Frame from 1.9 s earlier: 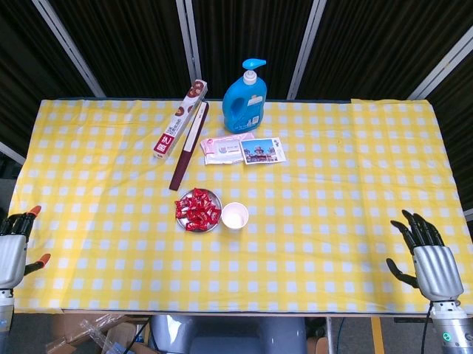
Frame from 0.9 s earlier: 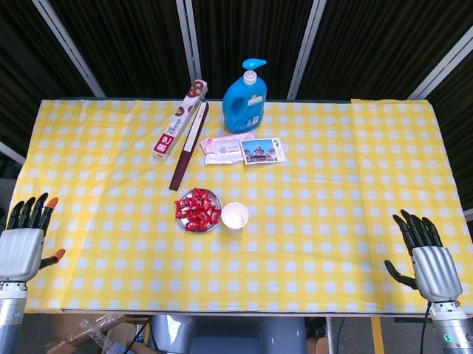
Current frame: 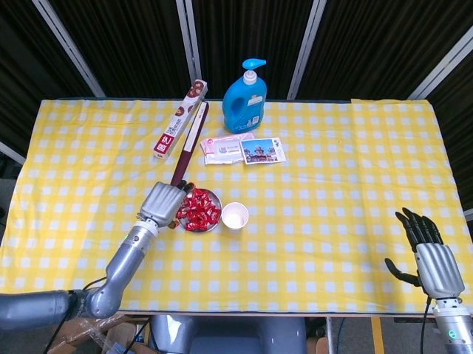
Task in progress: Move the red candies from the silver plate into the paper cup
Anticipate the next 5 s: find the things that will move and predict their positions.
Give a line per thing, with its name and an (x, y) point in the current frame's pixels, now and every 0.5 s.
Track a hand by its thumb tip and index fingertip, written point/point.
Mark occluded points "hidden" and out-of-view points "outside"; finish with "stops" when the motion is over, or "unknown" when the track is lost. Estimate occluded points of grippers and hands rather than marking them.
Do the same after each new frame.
red wrapped candy: (193, 215) (193, 215) hidden hidden hidden (239, 215) stops
red wrapped candy: (192, 225) (192, 225) (192, 221) hidden hidden hidden hidden hidden (230, 219) stops
left robot hand: (177, 223)/(193, 186) (188, 219)/(205, 193) (189, 218)/(199, 200) (191, 212)/(200, 202) (188, 203)/(201, 187) (220, 214)/(232, 202) (228, 220)/(245, 202) (224, 221)/(246, 193) (207, 220)/(228, 185) (187, 226)/(205, 190) (192, 226)/(204, 202)

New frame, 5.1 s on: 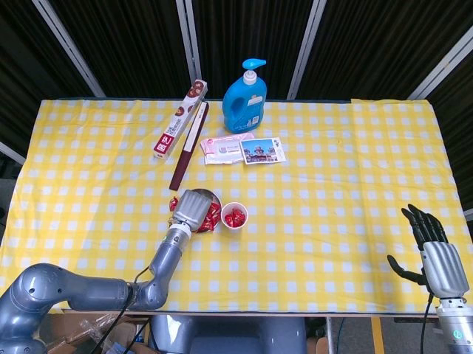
red wrapped candy: (209, 224) (214, 241) (219, 242) stops
red wrapped candy: (202, 226) (205, 239) (205, 239) hidden hidden hidden hidden hidden hidden (205, 239) (205, 239)
red wrapped candy: hidden hidden hidden hidden (241, 218) (242, 221) (241, 230) (238, 255) (241, 274) stops
left robot hand: (193, 225)/(203, 204) (192, 218)/(201, 206) (198, 208)/(208, 197) (227, 212)/(237, 202) (233, 218)/(243, 209) (234, 221)/(245, 211) (232, 225)/(250, 204) (227, 227)/(246, 198) (224, 230)/(245, 197) (192, 243)/(210, 211) (192, 248)/(205, 224)

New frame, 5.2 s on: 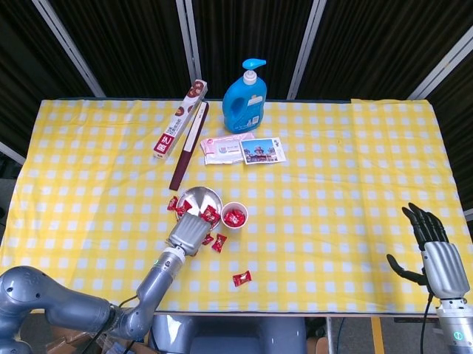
red wrapped candy: (172, 204) (163, 199) stops
red wrapped candy: (205, 239) (205, 239) hidden hidden (206, 242) (209, 243) (221, 236) (238, 218) stops
red wrapped candy: (183, 208) (186, 229) stops
left robot hand: (195, 249)/(208, 229) (202, 253)/(219, 225) (205, 255)/(221, 228) (203, 252)/(219, 228) (201, 250)/(215, 229) (202, 251)/(215, 232) (212, 246)/(228, 224) (228, 228)/(246, 202) (229, 233)/(247, 204) (227, 256)/(252, 232) (230, 260)/(256, 239)

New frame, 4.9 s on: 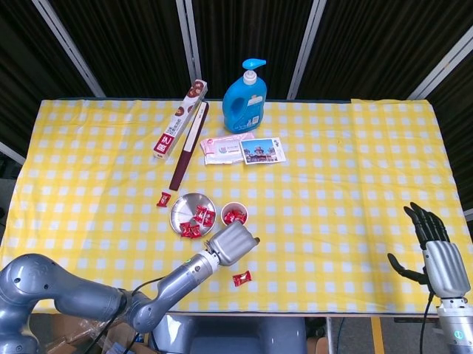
left robot hand: (232, 262)/(259, 240) (222, 255)/(247, 235) (220, 251)/(241, 233) (220, 250)/(235, 238) (225, 247)/(240, 234) (229, 232)/(246, 213) (225, 227)/(246, 198) (225, 241)/(253, 214) (236, 256)/(266, 236) (246, 271)/(277, 258) (246, 280)/(276, 269)
right robot hand: (389, 254)/(404, 207) (389, 254)/(404, 207) (389, 254)/(404, 207) (389, 254)/(404, 207) (389, 254)/(404, 207) (389, 254)/(404, 207) (389, 254)/(405, 206) (389, 252)/(407, 205) (389, 251)/(408, 205) (391, 251)/(410, 204) (392, 250)/(413, 204)

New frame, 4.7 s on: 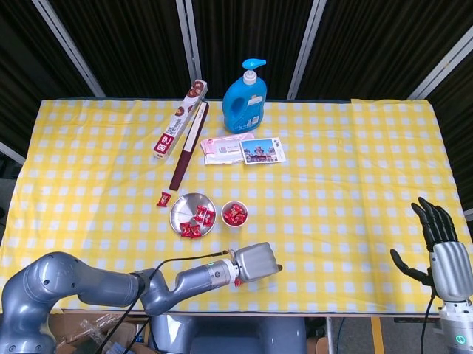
red wrapped candy: (242, 278) (244, 279) (245, 279) (246, 278) (250, 256) (242, 226) (236, 216) (235, 212) stops
left robot hand: (249, 279)/(282, 268) (244, 281)/(273, 270) (242, 283)/(265, 274) (243, 283)/(260, 275) (246, 259)/(262, 252) (238, 229)/(253, 219) (225, 225)/(248, 204) (211, 213)/(232, 184) (169, 211)/(184, 179) (154, 211)/(166, 181) (159, 212)/(170, 185)

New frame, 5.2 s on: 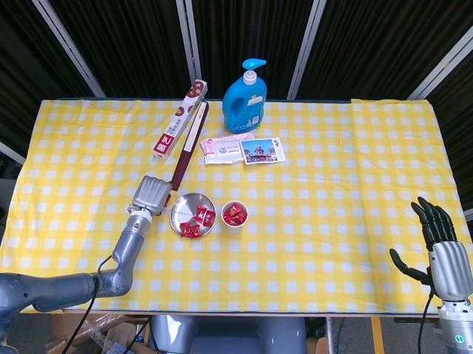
red wrapped candy: (163, 199) (163, 199) (183, 197) (217, 206) (232, 210) stops
left robot hand: (160, 212)/(171, 187) (160, 207)/(169, 191) (179, 205)/(191, 185) (212, 213)/(226, 194) (225, 222)/(243, 196) (211, 225)/(232, 193) (186, 230)/(203, 199) (177, 238)/(191, 212) (179, 235)/(191, 215) (181, 232)/(192, 214) (181, 228)/(193, 206)

